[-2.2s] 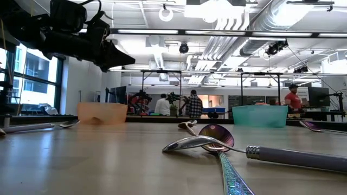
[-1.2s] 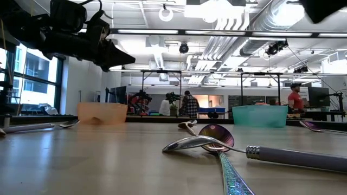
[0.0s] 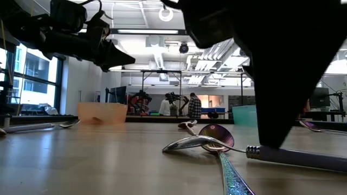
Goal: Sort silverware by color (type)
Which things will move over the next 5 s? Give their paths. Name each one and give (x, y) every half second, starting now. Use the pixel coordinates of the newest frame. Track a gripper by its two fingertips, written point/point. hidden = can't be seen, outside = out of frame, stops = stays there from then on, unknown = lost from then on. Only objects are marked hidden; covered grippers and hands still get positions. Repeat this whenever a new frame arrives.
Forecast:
silver spoon with gray handle: (264, 153) (263, 132) (262, 110) (236, 71) (245, 86) (255, 103) (259, 116) (262, 122) stops
robot's left gripper: (135, 60)/(135, 60) (135, 60)/(135, 60) (135, 60)/(135, 60) (135, 60)/(135, 60) (135, 60)/(135, 60) (135, 60)/(135, 60) (135, 61)/(135, 61) (135, 61)/(135, 61) (134, 65)/(134, 65) (135, 60)/(135, 60) (146, 63)/(147, 63)
robot's right gripper: (270, 150)/(270, 148) (283, 172)/(283, 170) (258, 124)/(258, 124) (223, 68)/(223, 68) (246, 85)/(246, 85) (254, 103)/(254, 103) (255, 115)/(257, 115) (248, 107)/(250, 107) (231, 90)/(231, 90) (237, 89)/(237, 89) (237, 89)/(237, 89)

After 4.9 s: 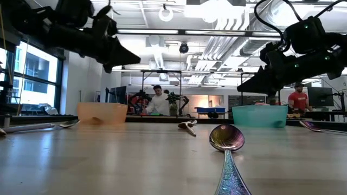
slim shiny metal spoon: (188, 128) (188, 128) (188, 128) (188, 128) (188, 129) (191, 129) (198, 129) (204, 128) stops
robot's left gripper: (141, 60)/(141, 60) (167, 81)/(168, 80) (181, 98)/(186, 97) (183, 114)/(188, 113) (181, 123)/(188, 120) (183, 123)/(191, 119) (193, 130)/(201, 126) (201, 127)/(204, 126) (201, 125)/(202, 125) (198, 126)/(205, 124) (197, 128)/(206, 126)

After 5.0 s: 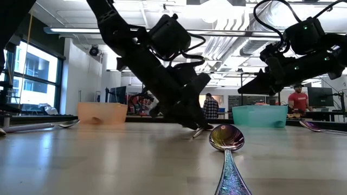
slim shiny metal spoon: (202, 129) (183, 129) (182, 100) (182, 71) (181, 46) (181, 42) (193, 38) (210, 34) hidden hidden hidden
robot's left gripper: (197, 128)/(206, 126) (186, 134)/(188, 135) (184, 127)/(184, 127) (193, 70)/(193, 70) (189, 32)/(189, 32) (190, 28)/(190, 28) (187, 33)/(186, 31) (178, 50)/(178, 50) (174, 57)/(174, 57) (177, 55)/(177, 55) (180, 55)/(180, 55)
robot's right gripper: (238, 91)/(238, 91) (238, 91)/(238, 91) (239, 94)/(239, 94) (225, 71)/(225, 74) (189, 45)/(190, 53) (169, 45)/(171, 50) (179, 50)/(179, 50) (226, 48)/(226, 48) (278, 2)/(278, 2) outside outside

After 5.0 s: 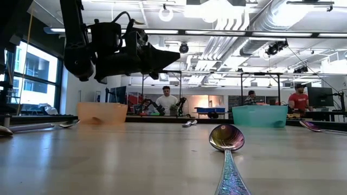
silver spoon with gray handle: (190, 123) (190, 123) (190, 123) (190, 123) (190, 123) (188, 123) (192, 124) (198, 125) (200, 126) (201, 126) (208, 126)
robot's left gripper: (180, 55)/(180, 55) (180, 55)/(180, 55) (182, 59)/(182, 59) (196, 85)/(196, 85) (185, 105)/(188, 104) (182, 120)/(189, 119) (176, 128)/(179, 130) (185, 123)/(185, 123) (183, 121)/(183, 121) (176, 101)/(176, 101) (161, 106)/(161, 106)
robot's right gripper: outside outside outside (327, 50)/(327, 50) (253, 78)/(253, 78) (244, 82)/(244, 82) (244, 82)/(244, 82) (248, 84)/(248, 85) (228, 94)/(230, 98) (213, 111)/(213, 111) (213, 133)/(212, 133)

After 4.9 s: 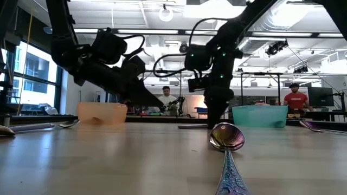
silver spoon with gray handle: (208, 126) (210, 126) (231, 101) (248, 85) (252, 106) (252, 121) (253, 123) stops
robot's left gripper: (162, 104)/(162, 104) (164, 97)/(164, 97) (164, 96)/(164, 96) (165, 95)/(165, 95) (165, 96)/(165, 96) (165, 97)/(165, 96) (164, 98)/(164, 98) (162, 103)/(162, 103) (156, 95)/(156, 95) (122, 88)/(122, 88) (110, 85)/(110, 84)
robot's right gripper: (211, 130)/(210, 129) (218, 133)/(218, 134) (223, 97)/(223, 98) (248, 84)/(249, 84) (248, 105)/(249, 105) (247, 110)/(249, 110) (246, 104)/(247, 104) (219, 83)/(219, 83) (227, 71)/(227, 71) (234, 69)/(234, 69) (234, 68)/(234, 68)

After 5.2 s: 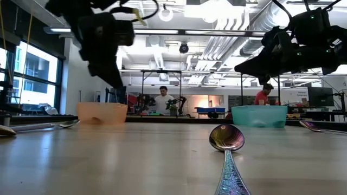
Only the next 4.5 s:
ornate iridescent spoon: (229, 159) (229, 159) (229, 159) (229, 159) (215, 161) (168, 135) (122, 92) (110, 87) (107, 108) (106, 121)
robot's left gripper: (121, 88)/(121, 87) (175, 91)/(175, 83) (208, 122)/(206, 104) (227, 138)/(227, 119) (223, 147)/(223, 143) (181, 98)/(181, 98) (118, 66)/(118, 66) (112, 64)/(112, 64) (112, 91)/(112, 91) (114, 86)/(116, 85)
robot's right gripper: (235, 68)/(235, 68) (235, 69)/(235, 69) (235, 71)/(235, 71) (236, 73)/(236, 73) (236, 74)/(236, 74) (236, 75)/(236, 75) (236, 77)/(236, 77) (236, 78)/(236, 78) (236, 79)/(236, 79) (237, 81)/(237, 81)

